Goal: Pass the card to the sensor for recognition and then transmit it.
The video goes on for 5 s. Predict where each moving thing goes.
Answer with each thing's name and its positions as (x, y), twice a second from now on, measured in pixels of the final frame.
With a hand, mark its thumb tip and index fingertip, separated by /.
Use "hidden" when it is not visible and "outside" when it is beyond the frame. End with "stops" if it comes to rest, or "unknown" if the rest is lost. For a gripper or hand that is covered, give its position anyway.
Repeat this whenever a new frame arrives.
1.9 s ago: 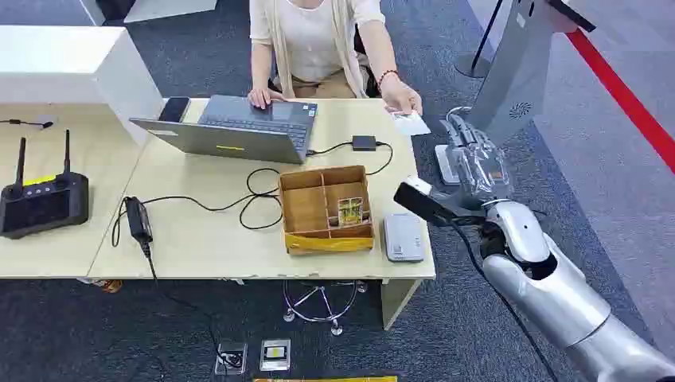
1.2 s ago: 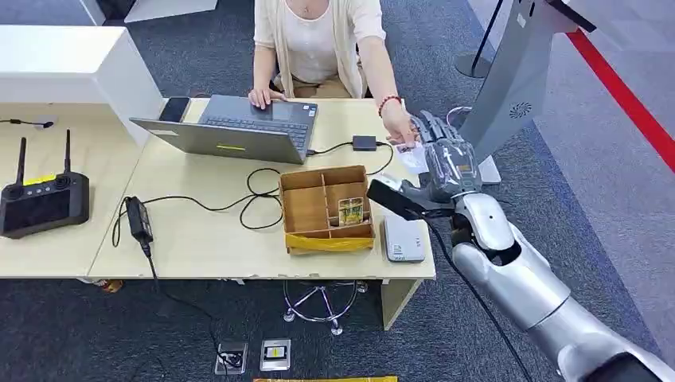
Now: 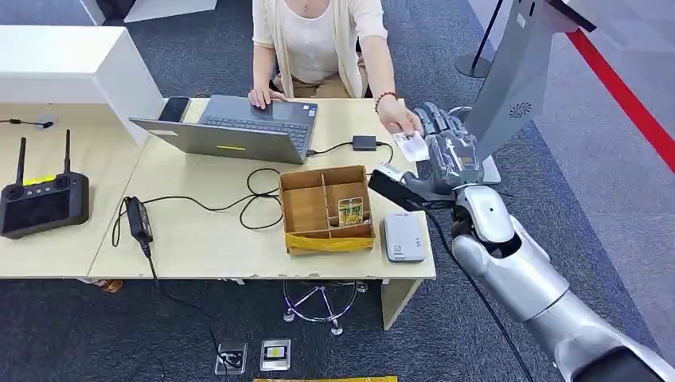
white card: (411, 146) (413, 145) (415, 144) (417, 144) (420, 161) (424, 178) (421, 195) (409, 215) (402, 221) (399, 220) (405, 219)
robot hand: (392, 171)/(416, 110) (399, 163)/(415, 118) (406, 155)/(414, 126) (412, 148)/(413, 134) (416, 165)/(417, 152) (421, 183)/(421, 170) (418, 201)/(418, 188) (405, 220)/(406, 207) (398, 226)/(399, 214) (394, 225)/(395, 214) (400, 225)/(401, 213)
human hand on the right: (409, 134)/(418, 137) (411, 132)/(418, 136) (413, 130)/(419, 135) (416, 128)/(420, 134) (382, 105)/(382, 112) (348, 83)/(344, 91) (328, 69)/(322, 78) stops

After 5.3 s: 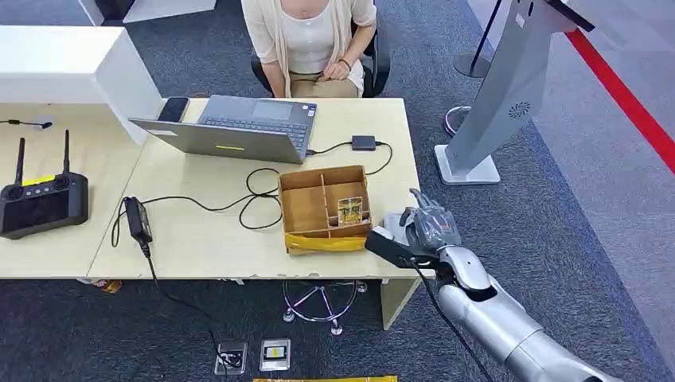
white card: (409, 219) (411, 221) (413, 222) (408, 203) (386, 158) (381, 142) (381, 133) (378, 125) (371, 118) (367, 114) hidden
robot hand: (405, 226)/(406, 213) (407, 227)/(407, 215) (408, 228)/(410, 215) (403, 210)/(404, 197) (381, 164)/(382, 152) (377, 149)/(378, 136) (377, 141)/(379, 127) (375, 140)/(378, 120) (369, 149)/(375, 116) (364, 156)/(372, 115) (361, 161)/(369, 119)
human hand on the right: (328, 70)/(321, 79) (328, 70)/(321, 79) (328, 70)/(321, 79) (329, 69)/(323, 79) (332, 69)/(326, 79) (348, 86)/(348, 90) (368, 107)/(375, 104) (378, 118)/(389, 112) (373, 111)/(382, 111) (364, 116)/(372, 120) (350, 139)/(357, 145)

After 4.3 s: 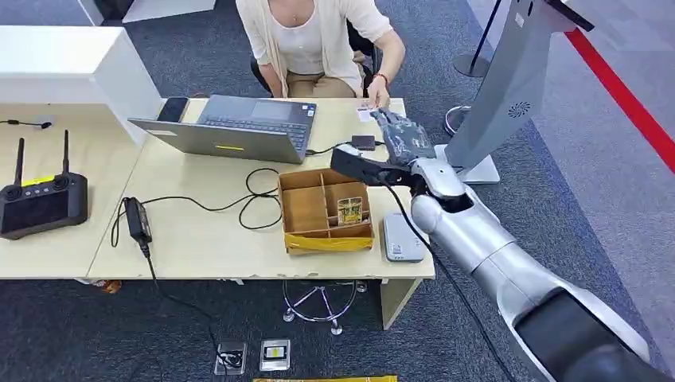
yellow patterned packet: (350, 212) (350, 215) (349, 218) (349, 221) (350, 225) (351, 228) (351, 231) (351, 231) (351, 231) hidden hidden
robot hand: (365, 154)/(373, 113) (362, 159)/(370, 117) (359, 165)/(367, 122) (357, 169)/(365, 126) (357, 170)/(367, 127) (358, 170)/(369, 129) (359, 171)/(372, 130) (364, 174)/(379, 132) (354, 191)/(378, 140) (346, 209)/(364, 154) (344, 214)/(360, 159)
human hand on the right: (370, 107)/(378, 110) (356, 130)/(363, 135) (342, 153)/(348, 160) (332, 166)/(339, 176) (341, 144)/(349, 154) (350, 121)/(360, 132) (357, 102)/(367, 113) (355, 93)/(363, 106) (317, 188)/(327, 191) (320, 170)/(328, 179) (336, 74)/(331, 71)

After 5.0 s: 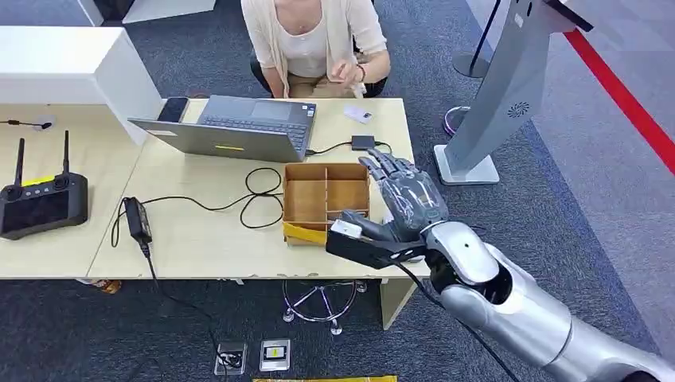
robot hand: (344, 214)/(360, 159) (342, 221)/(357, 166) (339, 229)/(355, 172) (337, 233)/(352, 177) (336, 227)/(348, 175) (340, 224)/(354, 174) (341, 224)/(355, 175) (338, 227)/(350, 179) (338, 228)/(348, 181) (340, 228)/(348, 190) (343, 227)/(348, 206)
human hand on the right: (336, 74)/(331, 71) (330, 78)/(325, 79) (324, 81)/(318, 88) (319, 84)/(313, 95) stops

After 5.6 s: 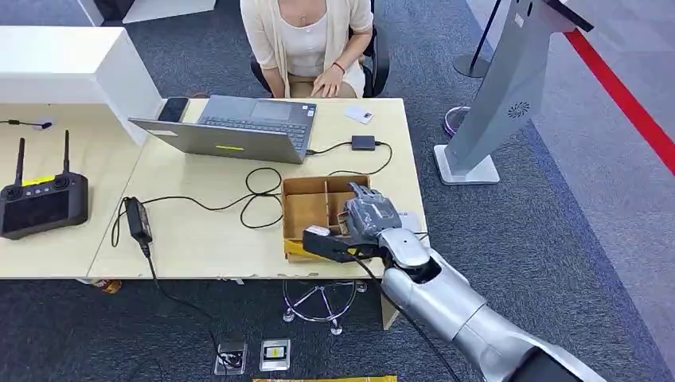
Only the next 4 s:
yellow patterned packet: (349, 223) (354, 208) (369, 181) (384, 154) (393, 130) (382, 121) (372, 111) (363, 107) (364, 126)
robot hand: (344, 229)/(347, 213) (349, 216)/(350, 199) (364, 189)/(366, 172) (378, 162)/(381, 145) (389, 140)/(394, 122) (385, 136)/(397, 114) (381, 132)/(400, 106) (387, 130)/(412, 102) (435, 134)/(460, 114)
human hand on the right: (319, 84)/(313, 95) (319, 84)/(313, 95) (337, 96)/(342, 102) (355, 109)/(371, 109) (370, 117)/(393, 113) (368, 109)/(385, 109) (366, 102)/(377, 105) (361, 97)/(367, 102) (346, 99)/(352, 106)

